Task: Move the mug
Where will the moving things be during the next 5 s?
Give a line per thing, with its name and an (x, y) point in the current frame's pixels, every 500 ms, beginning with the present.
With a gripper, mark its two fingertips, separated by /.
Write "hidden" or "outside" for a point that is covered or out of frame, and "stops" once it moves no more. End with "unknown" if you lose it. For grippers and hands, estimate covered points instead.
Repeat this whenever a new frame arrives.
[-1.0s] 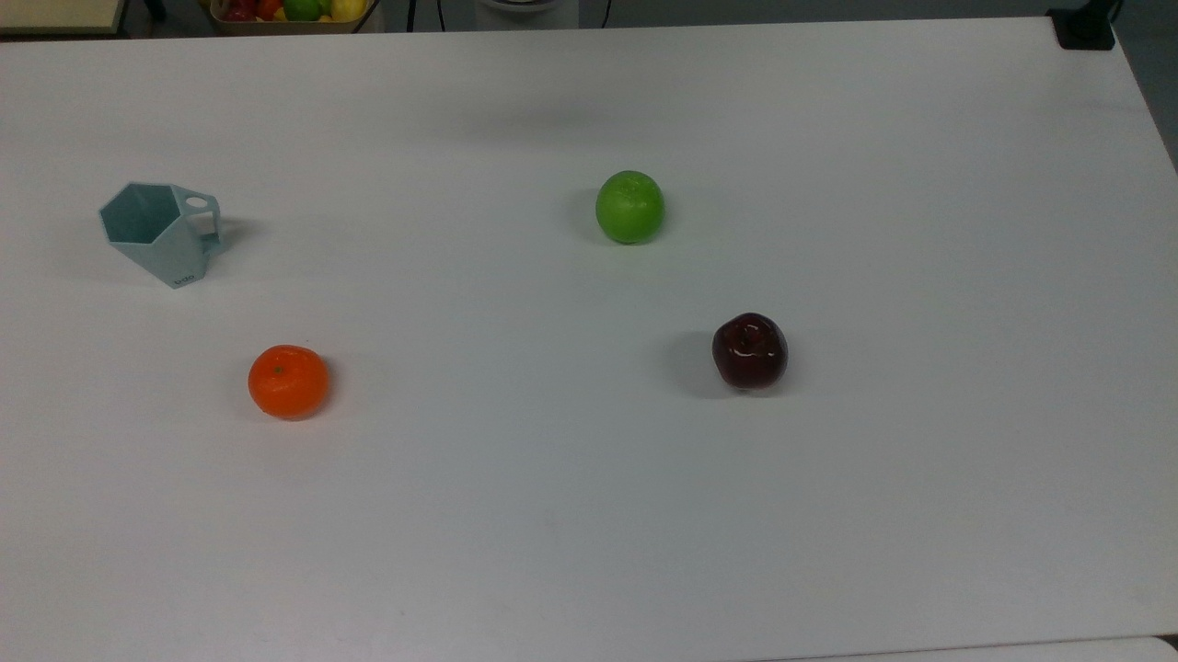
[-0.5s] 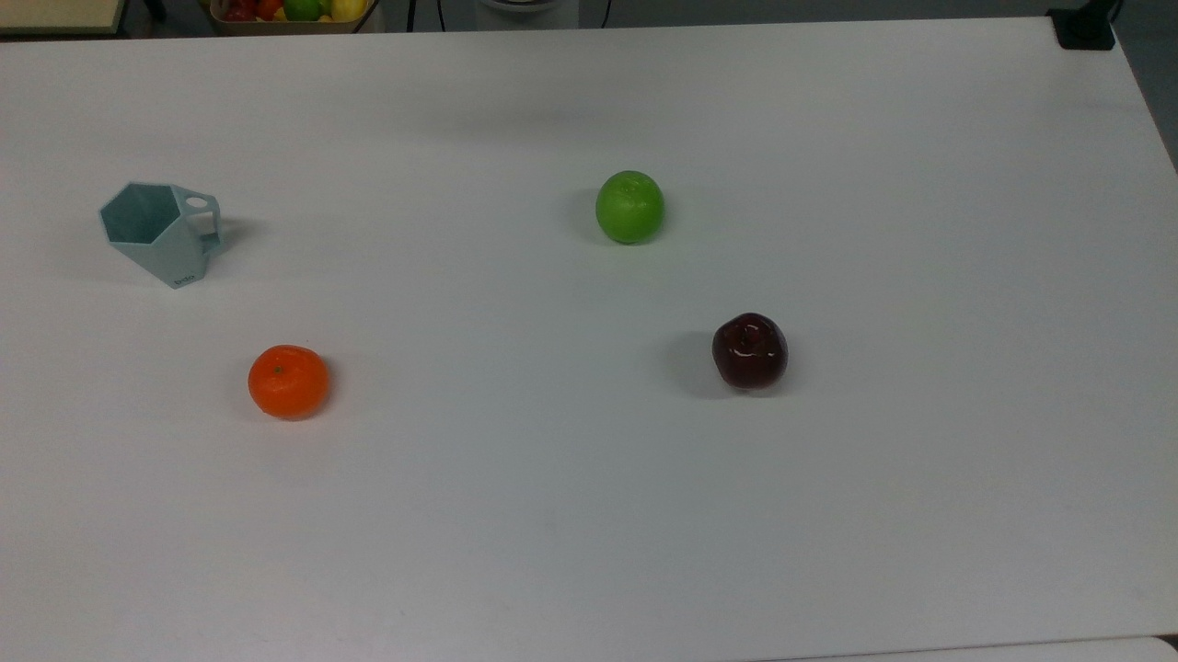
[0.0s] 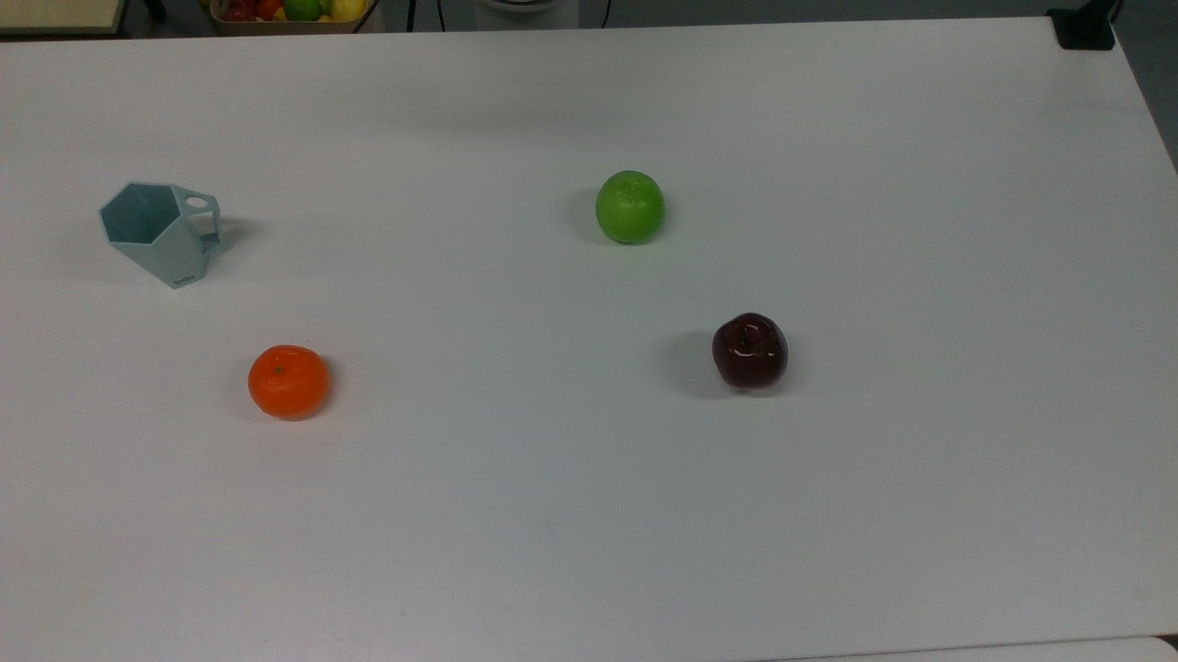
light blue hexagonal mug: (160, 232) (160, 232) (160, 232) (160, 232) (160, 232) (160, 232) (160, 231) (155, 231) (151, 234) (165, 221) (298, 197)
gripper: outside (227, 33)/(297, 73) (191, 125)/(239, 177) (205, 176)/(246, 224) (207, 188)/(241, 234) (198, 205)/(220, 239) (199, 211)/(215, 235) (200, 215)/(209, 231) (191, 218)/(201, 233) (192, 203)/(207, 217) (321, 174)/(341, 183)

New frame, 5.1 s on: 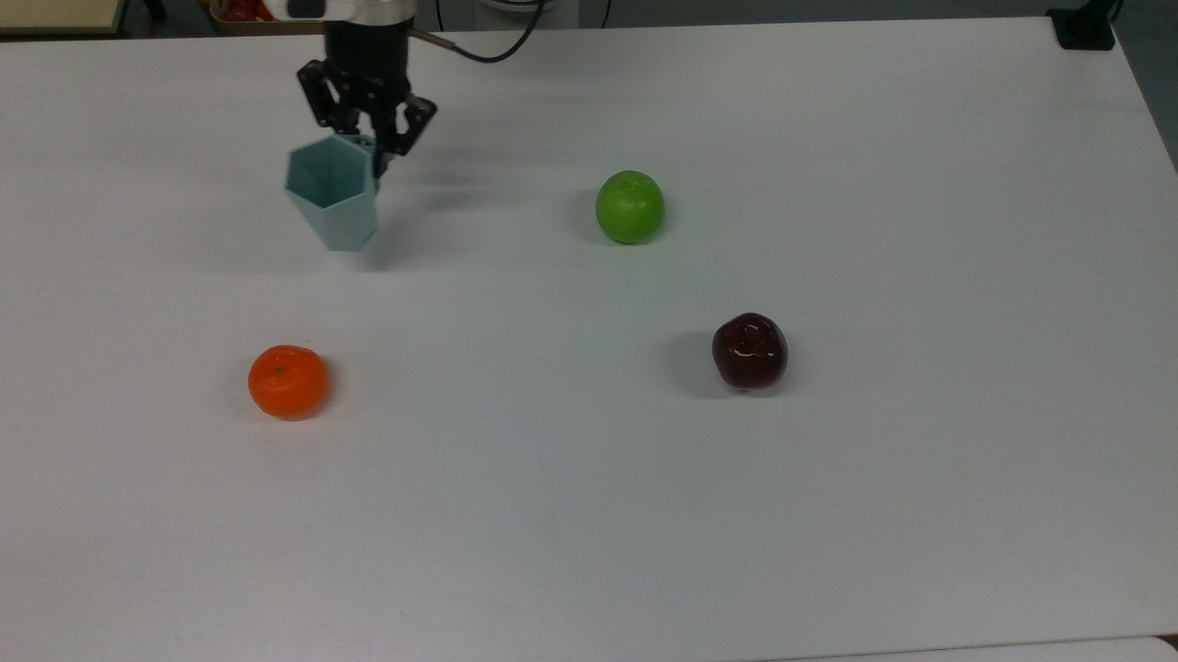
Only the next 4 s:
light blue hexagonal mug: (335, 191) (423, 173) (453, 184) (466, 203) stops
gripper: (356, 166)/(377, 174) (441, 143)/(462, 148) (465, 155)/(485, 159) (468, 174)/(498, 179) (444, 163)/(509, 177) (405, 90)/(489, 111) outside/(444, 3) outside outside

